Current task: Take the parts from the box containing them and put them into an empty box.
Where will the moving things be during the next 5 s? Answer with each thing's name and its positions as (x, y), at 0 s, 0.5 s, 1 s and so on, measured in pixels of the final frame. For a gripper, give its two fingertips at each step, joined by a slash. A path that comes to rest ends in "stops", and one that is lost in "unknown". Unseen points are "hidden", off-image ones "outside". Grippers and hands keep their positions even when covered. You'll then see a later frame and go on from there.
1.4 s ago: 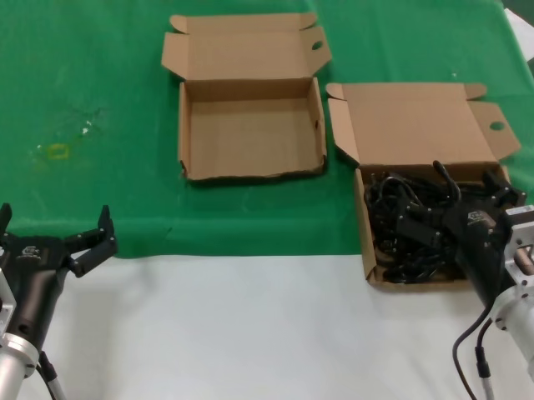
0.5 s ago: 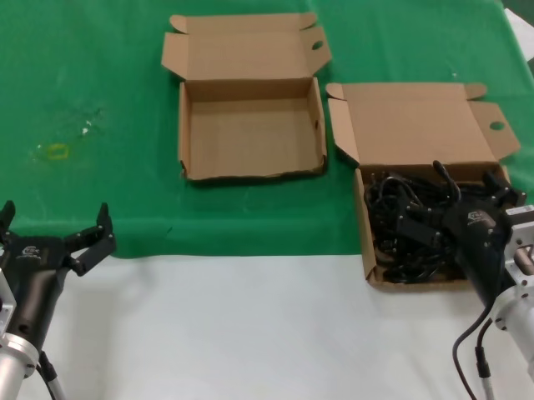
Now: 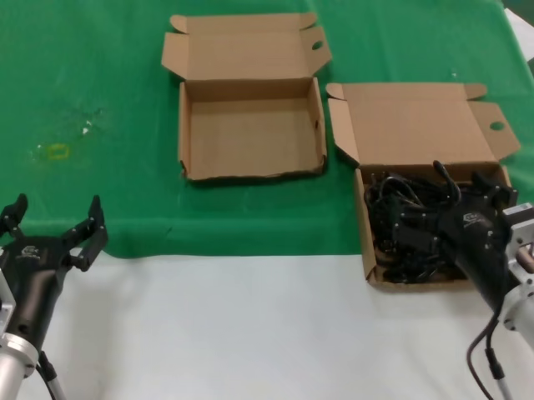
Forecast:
bundled black power cable: (430, 200) (430, 200) (430, 200) (430, 200) (430, 200) (430, 198) (431, 193) (433, 188) (436, 176) (410, 145) (365, 119)
robot's left gripper: (19, 206)/(90, 204) (36, 201)/(77, 200) (51, 198)/(64, 198) stops
robot's right gripper: (395, 199)/(474, 176) (420, 231)/(488, 190) (444, 258)/(498, 203) (439, 235)/(491, 179) (434, 225)/(482, 174) (432, 220)/(468, 182) (440, 210)/(460, 190) (447, 200)/(455, 192) (451, 179)/(457, 174) (442, 140)/(448, 134) (381, 121)/(386, 116)

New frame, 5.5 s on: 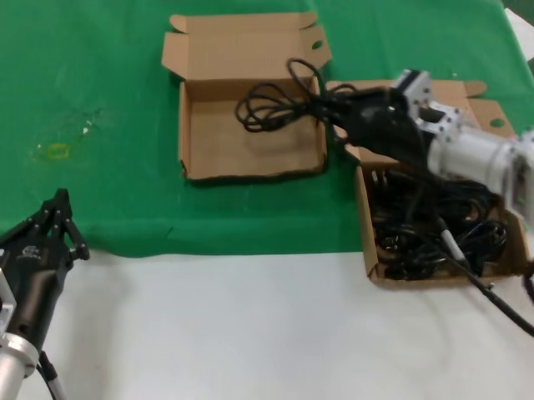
bundled black power cable: (299, 103) (258, 102) (255, 123) (258, 140) stops
robot's left gripper: (54, 198)/(60, 197) (54, 198)/(60, 197) (54, 198)/(60, 197) (54, 198)/(60, 197) (54, 198)/(60, 197) (54, 198)/(60, 197) (54, 198)/(61, 197) (48, 198)/(66, 198) (28, 203)/(83, 201) (13, 208)/(94, 206) (4, 212)/(100, 209)
robot's right gripper: (313, 104)/(318, 99) (271, 102)/(276, 97) (268, 119)/(273, 114) (264, 117)/(273, 108) (277, 102)/(297, 82) (317, 106)/(365, 67) (325, 111)/(385, 66) (333, 125)/(398, 82) (347, 141)/(416, 104) (363, 157)/(437, 126) (384, 173)/(462, 149)

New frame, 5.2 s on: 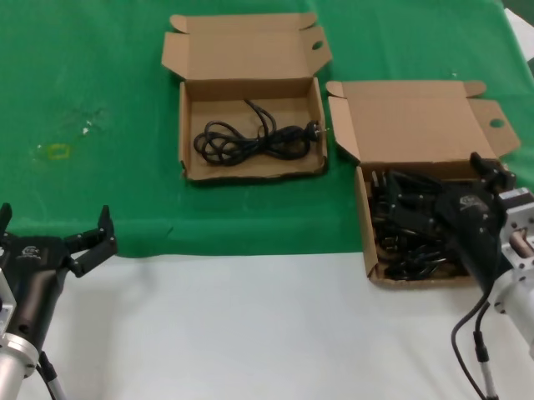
robot's right gripper: (393, 179)/(473, 158) (410, 191)/(493, 175) stops

